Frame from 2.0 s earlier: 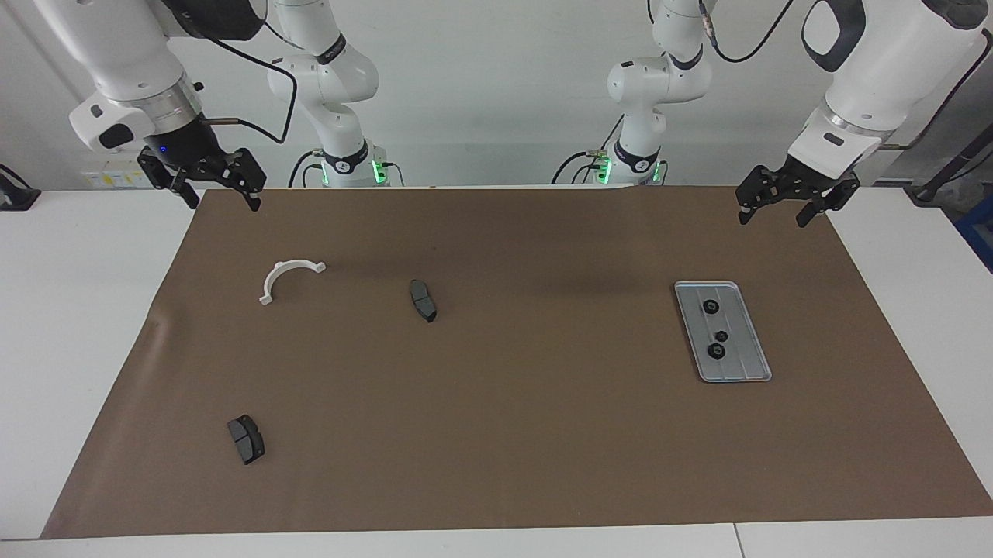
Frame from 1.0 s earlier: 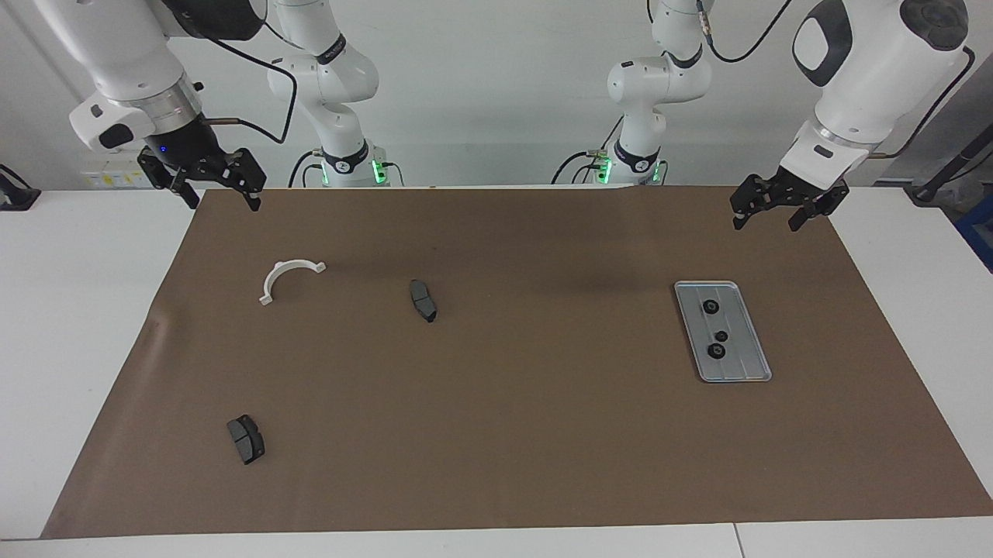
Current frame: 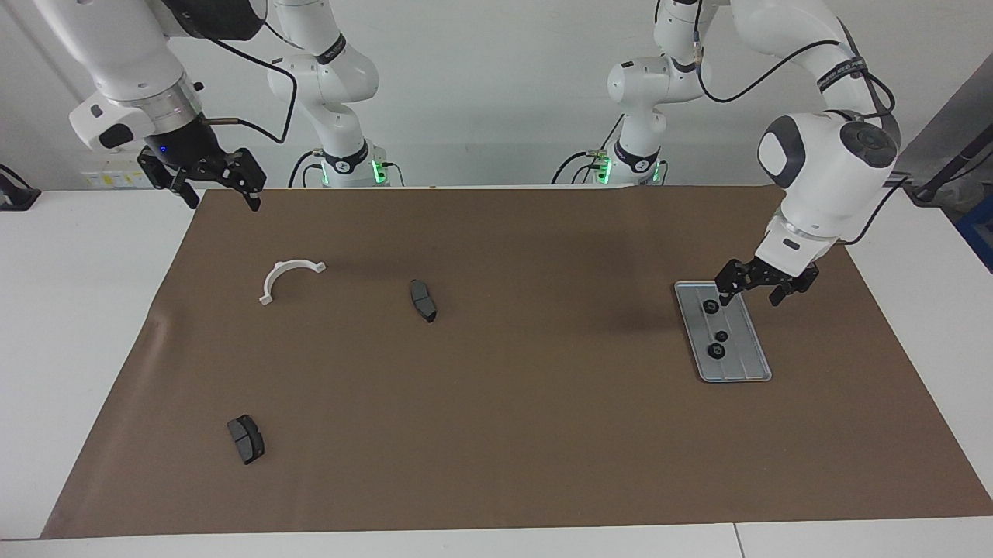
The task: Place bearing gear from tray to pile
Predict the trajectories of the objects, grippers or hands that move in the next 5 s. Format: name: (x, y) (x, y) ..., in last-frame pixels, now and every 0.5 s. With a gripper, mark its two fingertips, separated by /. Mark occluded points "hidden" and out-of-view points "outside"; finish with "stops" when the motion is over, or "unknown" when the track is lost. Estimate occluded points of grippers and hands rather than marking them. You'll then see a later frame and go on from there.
large black bearing gear: (715, 350) (715, 350) (715, 350) (715, 350) (715, 350) (715, 350) (715, 350) (708, 350) (678, 349) (606, 336) (550, 331)
robot's left gripper: (728, 303)/(775, 302) (717, 337)/(764, 340) (715, 351)/(754, 355) (717, 352)/(749, 354) (713, 352)/(743, 355) (706, 352)/(735, 355) (709, 353)/(728, 355) (712, 354)/(728, 356) (703, 353)/(720, 353) (592, 341)/(607, 338) (526, 320)/(541, 317)

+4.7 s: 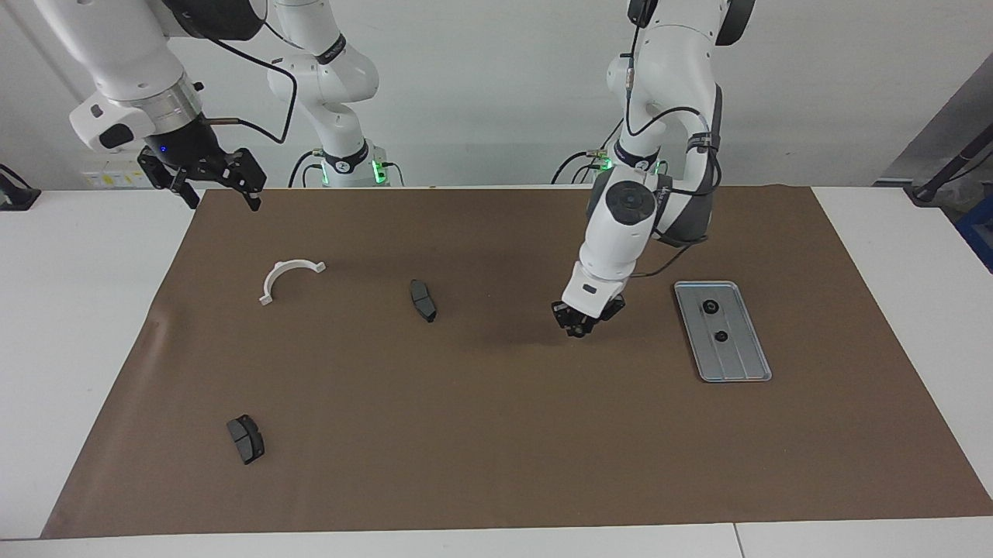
large black bearing gear: (576, 330) (538, 331) (500, 332) stops
robot's left gripper: (568, 333)/(584, 330) (511, 323)/(526, 320) (489, 329)/(509, 326) (496, 335)/(535, 328) (612, 346)/(653, 339) (679, 333)/(720, 336) (715, 345)/(755, 347) (711, 341)/(748, 342) (710, 340)/(740, 340) (717, 341)/(732, 341) (719, 341)/(730, 341)
robot's right gripper: (196, 204)/(252, 206) (196, 204)/(252, 206) (196, 204)/(252, 206) (196, 204)/(252, 206) (196, 204)/(252, 206) (196, 204)/(252, 206) (195, 204)/(252, 206) (249, 222)/(306, 222) (415, 290)/(463, 291) (478, 318)/(521, 318) (478, 331)/(520, 331)

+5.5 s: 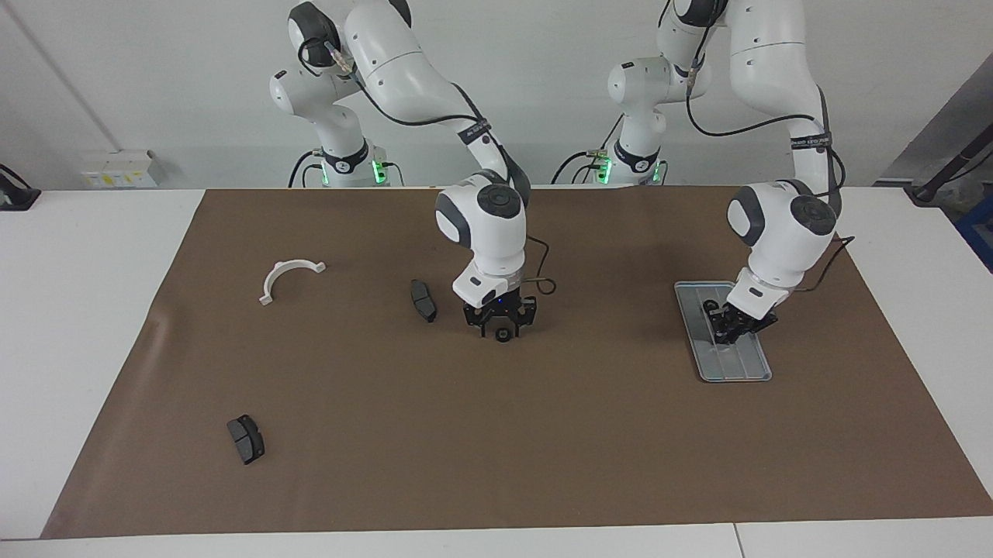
large black bearing gear: (503, 335) (503, 335) (503, 335) (497, 336) (391, 344) (288, 361) (281, 370) (285, 380) stops
small black bearing gear: (723, 338) (711, 339) (688, 339) (680, 339) (611, 330) (531, 321) (514, 324) stops
robot's left gripper: (722, 342)/(732, 342) (714, 343)/(725, 343) (682, 344)/(693, 343) (680, 344)/(691, 343) (610, 336)/(621, 335) (524, 325)/(535, 324) (504, 324)/(528, 324) (548, 337)/(586, 333) (668, 331)/(706, 329) (691, 311)/(727, 312) (706, 308)/(740, 308)
robot's right gripper: (484, 335)/(515, 335) (488, 336)/(515, 337) (493, 337)/(514, 337) (494, 339)/(509, 338) (384, 341)/(402, 342) (276, 362)/(294, 362) (273, 372)/(289, 372) (268, 381)/(294, 382) (306, 355)/(353, 354) (432, 318)/(477, 319) (484, 326)/(526, 329)

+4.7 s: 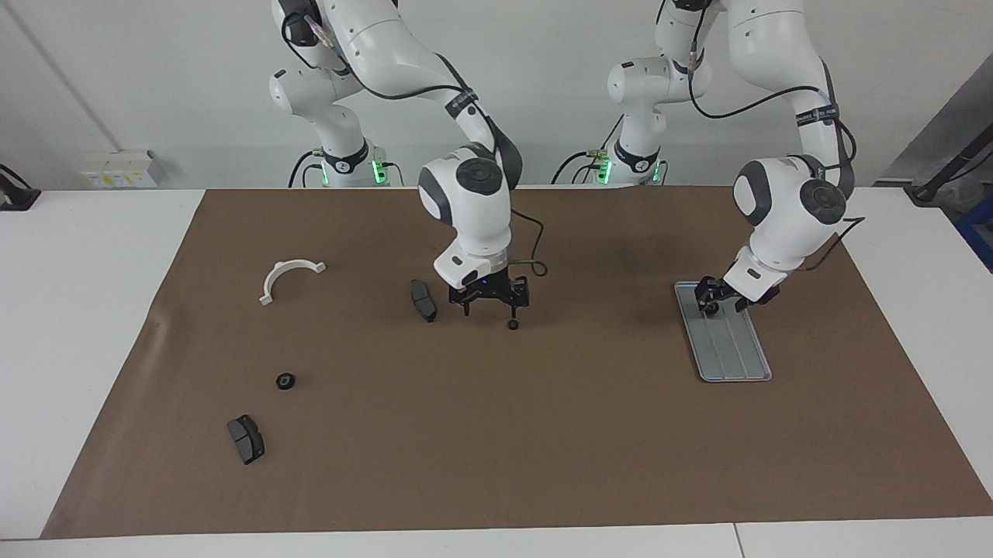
small black bearing gear: (514, 324) (514, 324) (514, 324) (514, 324) (514, 324) (514, 324) (514, 324) (513, 325) (454, 332) (360, 360) (325, 393)
large black bearing gear: (711, 307) (711, 307) (711, 307) (711, 307) (708, 307) (706, 307) (712, 309) (696, 313) (635, 308) (557, 308) (512, 319)
robot's left gripper: (703, 309)/(738, 310) (703, 306)/(736, 306) (695, 309)/(726, 306) (694, 309)/(722, 307) (698, 310)/(720, 308) (701, 309)/(717, 308) (704, 310)/(718, 309) (704, 314)/(719, 312) (632, 313)/(647, 309) (539, 308)/(554, 305) (499, 316)/(515, 313)
robot's right gripper: (467, 314)/(510, 316) (492, 327)/(533, 330) (498, 328)/(527, 330) (500, 328)/(525, 330) (503, 324)/(529, 326) (504, 324)/(529, 326) (508, 325)/(524, 326) (511, 326)/(522, 326) (466, 333)/(477, 335) (339, 360)/(351, 361) (322, 399)/(333, 400)

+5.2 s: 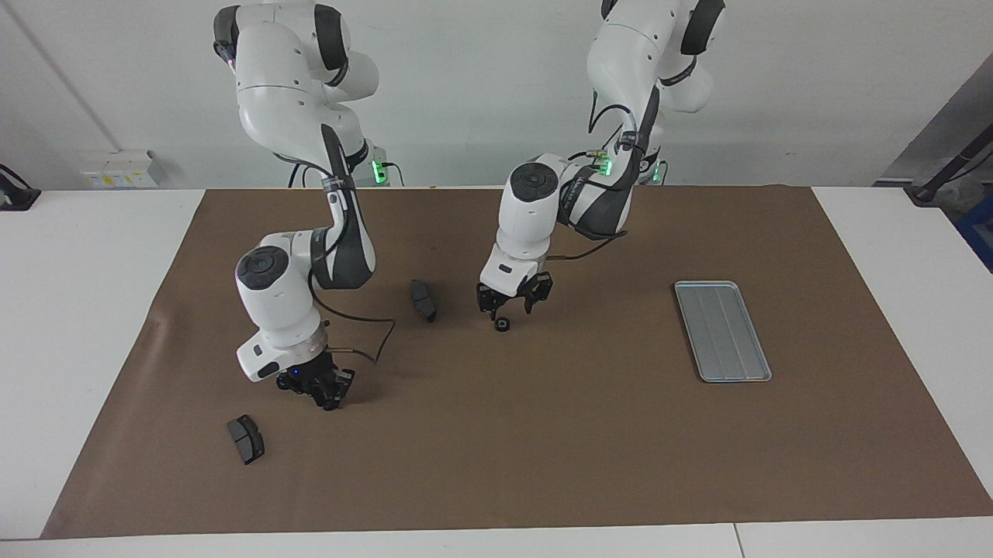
large black bearing gear: (503, 324) (503, 324) (503, 324) (503, 324) (503, 324) (503, 324) (503, 324) (503, 324) (500, 325) (463, 329) (360, 336)
robot's left gripper: (493, 318)/(523, 312) (583, 323)/(622, 312) (722, 276)/(764, 265) (751, 222)/(798, 212) (748, 224)/(795, 215) (745, 225)/(792, 216) (743, 235)/(790, 226) stops
robot's right gripper: (321, 403)/(334, 405) (314, 397)/(360, 399) (425, 345)/(470, 347) (484, 316)/(526, 317) (487, 320)/(528, 319) (481, 326)/(521, 325) (483, 325)/(518, 325) (491, 326)/(511, 326) (494, 326)/(509, 325) (461, 330)/(477, 331) (340, 338)/(358, 338)

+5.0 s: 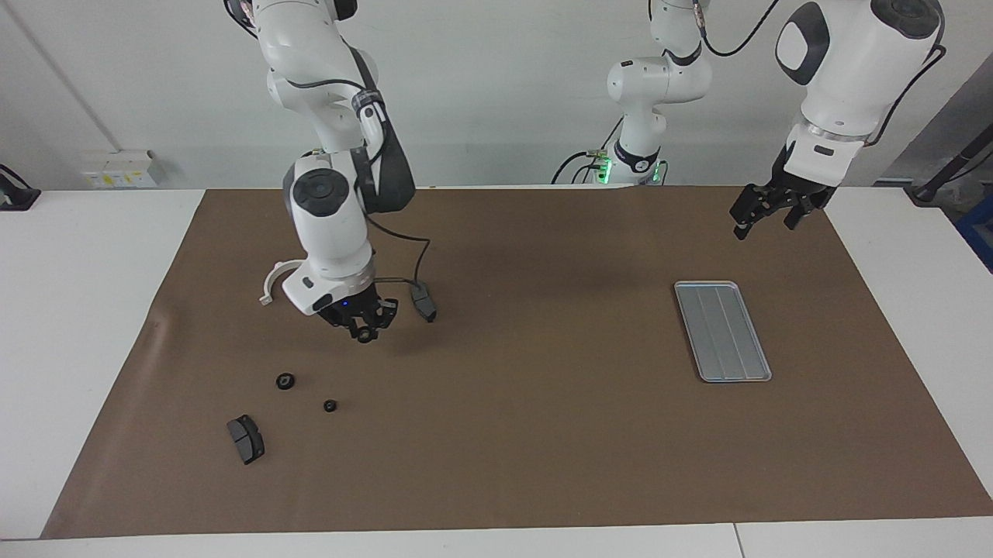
large black bearing gear: (365, 335) (313, 343) stops
robot's right gripper: (350, 336)/(368, 336) (296, 346)/(312, 345) (307, 341)/(323, 340) (285, 343)/(330, 342) (246, 316)/(296, 319) (190, 254)/(242, 258) (169, 208)/(223, 213) (189, 203)/(244, 208) (191, 202)/(246, 207) (200, 204)/(254, 208) (199, 202)/(254, 206)

